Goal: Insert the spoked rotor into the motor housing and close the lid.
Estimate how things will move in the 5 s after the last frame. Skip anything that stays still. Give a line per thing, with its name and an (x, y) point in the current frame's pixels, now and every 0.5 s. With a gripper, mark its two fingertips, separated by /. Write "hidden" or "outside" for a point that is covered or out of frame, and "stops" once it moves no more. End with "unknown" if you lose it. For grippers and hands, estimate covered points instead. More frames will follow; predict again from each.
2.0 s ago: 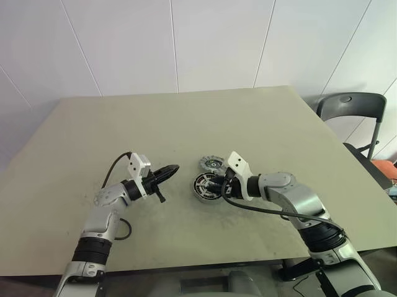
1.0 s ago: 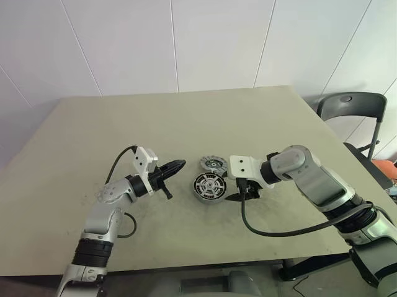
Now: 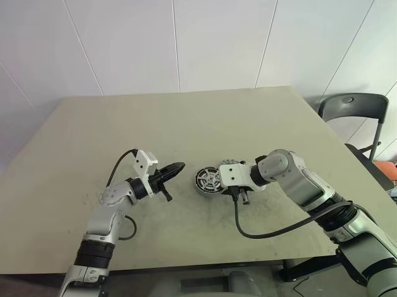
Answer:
round metal motor housing: (210, 183) (212, 181) (210, 183) (208, 190) (205, 194) stops
spoked rotor: (210, 179) (212, 178) (210, 181) (208, 187) (205, 192) stops
round gray motor lid: (233, 168) (235, 168) (235, 171) (234, 178) (233, 184) (235, 184) (235, 185) (234, 183) (228, 175) (220, 173) (212, 171)
left gripper: (184, 163)/(185, 165) (184, 163)/(185, 165) (185, 162)/(186, 164) (187, 161)/(188, 163) (187, 165)/(189, 167) (184, 184)/(186, 186) (192, 181)/(194, 184) (190, 179)/(192, 182) (190, 180)/(191, 182) (186, 182)/(187, 185) (183, 185)/(183, 187)
right gripper: (220, 193)/(220, 170) (218, 191)/(220, 168) (216, 193)/(220, 170) (213, 199)/(218, 177) (211, 202)/(217, 183) (214, 198)/(220, 187) (219, 207)/(224, 198) (223, 199)/(225, 197) (225, 180)/(227, 179) (223, 179)/(224, 178) (220, 178)/(222, 176)

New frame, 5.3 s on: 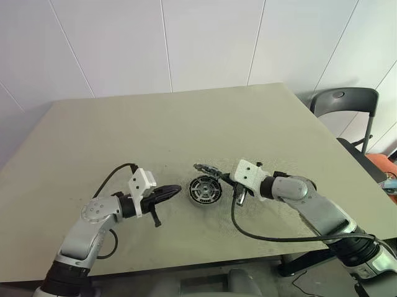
round metal motor housing: (205, 192) (206, 192) (206, 192) (207, 192) (207, 192) (207, 192) (208, 192) (209, 193) (213, 194) stops
round gray motor lid: (208, 170) (206, 175) (204, 179) (203, 183) (202, 183) (204, 184) (208, 188) (210, 190) (213, 191) stops
left gripper: (181, 186)/(181, 188) (179, 186)/(180, 188) (179, 186)/(180, 188) (178, 184)/(179, 186) (178, 186)/(178, 188) (177, 184)/(179, 187) (178, 183)/(180, 186) (180, 183)/(181, 186) (187, 180)/(188, 182) (198, 179)/(199, 181) (202, 186)/(203, 189)
right gripper: (219, 177)/(220, 175) (213, 181)/(217, 175) (203, 184)/(212, 175) (193, 188)/(205, 174) (193, 187)/(205, 174) (197, 189)/(207, 173) (203, 196)/(210, 176) (206, 198)/(211, 177) stops

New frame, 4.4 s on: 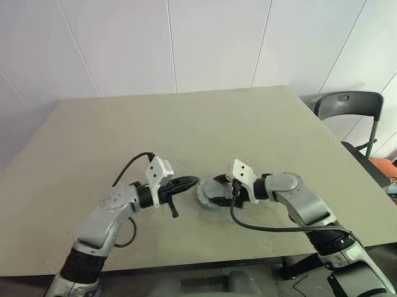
left gripper: (197, 178)/(198, 180) (201, 185)/(202, 187) (205, 188)/(206, 190) (206, 188)/(208, 191) (209, 189)/(210, 191) (212, 189)/(213, 192) (214, 191)/(215, 193) (213, 183)/(215, 185) (209, 179)/(210, 181) (206, 173)/(208, 175) (211, 182)/(212, 184)
right gripper: (208, 199)/(213, 178) (208, 199)/(214, 179) (208, 199)/(215, 179) (209, 199)/(216, 180) (209, 201)/(216, 181) (209, 204)/(216, 183) (210, 206)/(219, 184) (215, 204)/(225, 184) (221, 201)/(232, 185) (223, 201)/(234, 186) (224, 202)/(235, 186)

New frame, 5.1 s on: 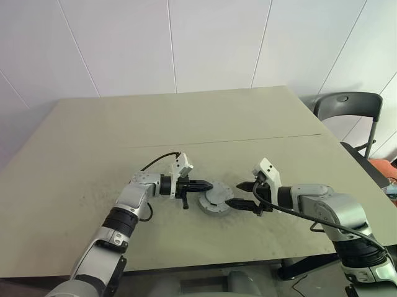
round metal motor housing: (216, 200) (215, 200) (213, 199) (209, 198) (206, 198) (201, 196) (201, 191) (202, 173) (203, 163) stops
round gray motor lid: (216, 197) (215, 196) (213, 196) (209, 196) (206, 196) (201, 194) (201, 189) (202, 172) (203, 161) stops
left gripper: (212, 184)/(213, 187) (214, 186)/(216, 189) (217, 189)/(218, 191) (217, 183)/(219, 185) (217, 178)/(218, 180) (211, 171)/(212, 173) (198, 156)/(199, 158) (191, 154)/(192, 158) (188, 148)/(189, 154) (200, 149)/(198, 156) (203, 152)/(200, 158)
right gripper: (225, 202)/(236, 186) (220, 201)/(228, 192) (216, 201)/(220, 199) (215, 198)/(218, 199) (214, 197)/(217, 198) (211, 192)/(213, 194) (211, 186)/(213, 188) (212, 164)/(215, 169) (214, 152)/(216, 159) stops

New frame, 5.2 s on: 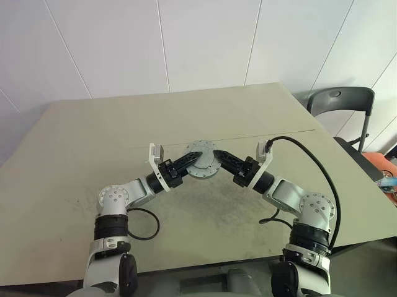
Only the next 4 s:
round metal motor housing: (203, 161) (200, 157) (165, 145) (116, 147) (96, 165) (96, 166) stops
round gray motor lid: (203, 159) (200, 154) (165, 142) (116, 144) (96, 161) (95, 163) stops
left gripper: (202, 152)/(200, 158) (199, 148)/(197, 155) (164, 136)/(164, 145) (114, 138)/(116, 147) (94, 153)/(97, 163) (80, 161)/(88, 169) (67, 169)/(78, 176) (120, 133)/(141, 131) (145, 142)/(163, 155)
right gripper: (213, 151)/(215, 157) (213, 148)/(216, 155) (212, 148)/(215, 155) (211, 149)/(214, 155) (210, 150)/(213, 157) (209, 152)/(213, 158) (209, 154)/(212, 158) (205, 151)/(216, 148) (195, 157)/(212, 144)

